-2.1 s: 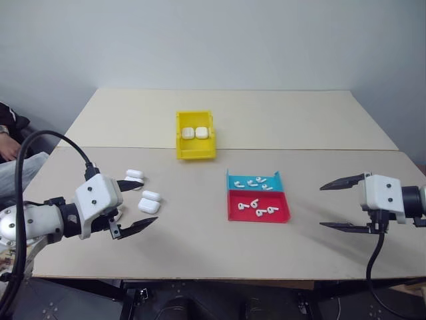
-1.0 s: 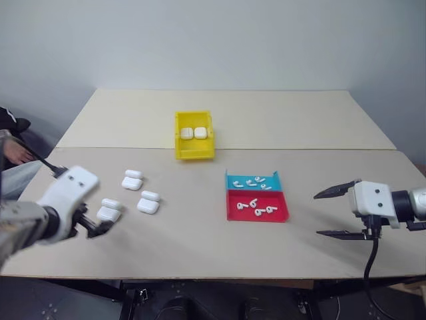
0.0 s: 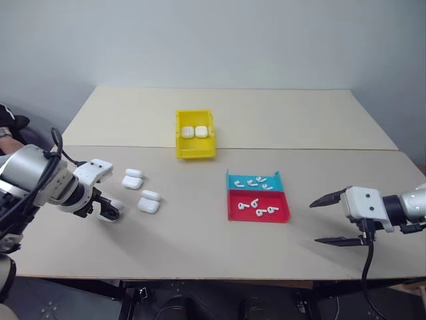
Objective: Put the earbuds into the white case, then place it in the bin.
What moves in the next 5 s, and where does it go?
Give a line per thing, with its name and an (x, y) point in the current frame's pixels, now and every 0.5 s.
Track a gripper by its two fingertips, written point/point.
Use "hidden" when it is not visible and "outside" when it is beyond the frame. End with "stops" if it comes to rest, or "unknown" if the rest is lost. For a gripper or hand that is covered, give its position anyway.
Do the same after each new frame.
white earbud charging case: (110, 210) (110, 210) (110, 210) (110, 210) (110, 210) (113, 211) (104, 177) (173, 179) (195, 200) (198, 214) (197, 214)
left gripper: (105, 202)/(118, 215) (108, 202)/(124, 216) (109, 202)/(126, 217) (107, 203)/(124, 219) (109, 203)/(126, 218) (110, 205)/(124, 217) (103, 175)/(116, 192) (171, 171)/(188, 190) (198, 188)/(209, 213) (205, 201)/(210, 230) (202, 200)/(208, 229)
right gripper: (309, 207)/(314, 240) (310, 208)/(315, 242) (310, 208)/(315, 242) (310, 207)/(314, 240) (308, 206)/(311, 239) (308, 209)/(311, 242) (311, 199)/(315, 232) (295, 187)/(305, 220) (281, 192)/(289, 219) (275, 200)/(281, 217) (272, 204)/(277, 215)

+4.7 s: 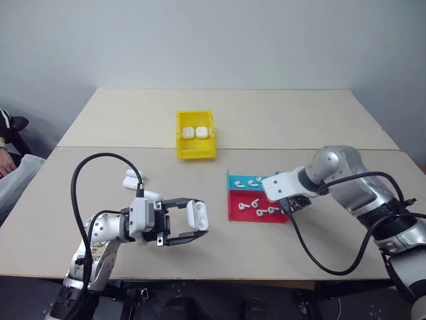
white earbud charging case: (197, 215) (198, 213) (198, 214) (201, 213) (211, 201) (222, 188) (228, 187) (229, 190) (227, 192) (210, 209) (199, 221)
white earbud: (272, 210) (272, 210) (272, 210) (271, 205) (265, 181) (258, 157) (246, 163) (237, 174) (232, 183) (214, 201) (203, 214)
left gripper: (203, 202)/(208, 231) (202, 199)/(208, 228) (202, 201)/(209, 230) (205, 200)/(211, 229) (215, 187)/(222, 219) (226, 175)/(233, 209) (233, 173)/(241, 208) (232, 175)/(241, 210) (230, 178)/(239, 213) (214, 195)/(219, 227) (204, 208)/(209, 238)
right gripper: (274, 202)/(280, 215) (271, 206)/(275, 216) (271, 207)/(274, 214) (270, 203)/(272, 209) (262, 177)/(262, 186) (254, 152)/(252, 163) (240, 157)/(239, 170) (232, 168)/(231, 180) (231, 173)/(231, 197) (253, 168)/(255, 191) (263, 171)/(268, 185)

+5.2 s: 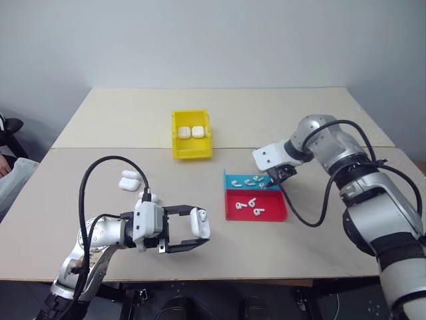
right gripper: (262, 175)/(266, 187) (258, 180)/(263, 189) (258, 180)/(263, 189) (259, 181)/(264, 190) (259, 183)/(262, 189) (260, 183)/(262, 189) (260, 183)/(263, 189) (258, 181)/(261, 188) (255, 179)/(259, 188) stops

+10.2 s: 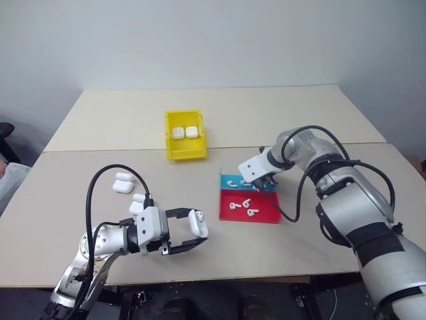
white earbud charging case: (198, 223) (198, 223) (198, 223) (198, 223) (198, 223) (203, 210) (211, 190) (220, 173) (225, 173) (229, 174) (233, 175)
white earbud: (200, 217) (200, 216) (200, 216) (200, 216) (201, 215) (206, 203) (213, 183) (222, 165) (228, 165) (233, 165) (237, 165)
white earbud: hidden hidden hidden hidden hidden hidden hidden (280, 121) (265, 140) (251, 160) (239, 175)
left gripper: (201, 211)/(208, 238) (201, 210)/(208, 238) (201, 210)/(207, 238) (201, 210)/(208, 238) (201, 210)/(208, 237) (205, 198)/(214, 226) (212, 178)/(223, 206) (220, 161)/(234, 190) (225, 160)/(239, 191) (230, 160)/(243, 193) (234, 160)/(246, 194)
right gripper: (252, 179)/(255, 185) (251, 177)/(256, 187) (251, 177)/(256, 187) (251, 178)/(256, 187) (252, 179)/(255, 186) (257, 164)/(258, 171) (266, 136)/(264, 147) (280, 113)/(277, 124) (266, 133)/(262, 144) (251, 154)/(248, 164) (240, 170)/(236, 179)

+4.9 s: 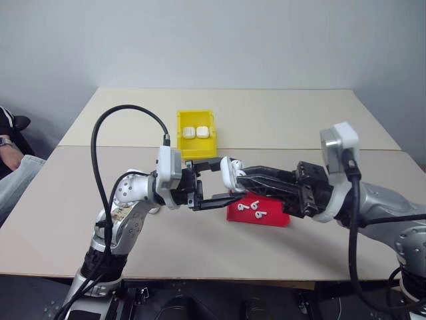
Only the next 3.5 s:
white earbud charging case: (233, 175) (236, 177) (241, 180) (243, 180) (234, 165) (203, 109) (202, 135) (198, 143)
left gripper: (234, 160)/(246, 194) (236, 163)/(248, 195) (239, 166)/(251, 196) (241, 167)/(253, 196) (232, 154)/(244, 178) (194, 106)/(214, 113) (191, 129)/(210, 133) (178, 159)/(193, 181)
right gripper: (240, 170)/(236, 179) (234, 172)/(231, 179) (225, 174)/(224, 178) (223, 178)/(223, 180) (238, 169)/(238, 172) (260, 149)/(260, 151) (268, 159)/(268, 161) (302, 188)/(302, 190)

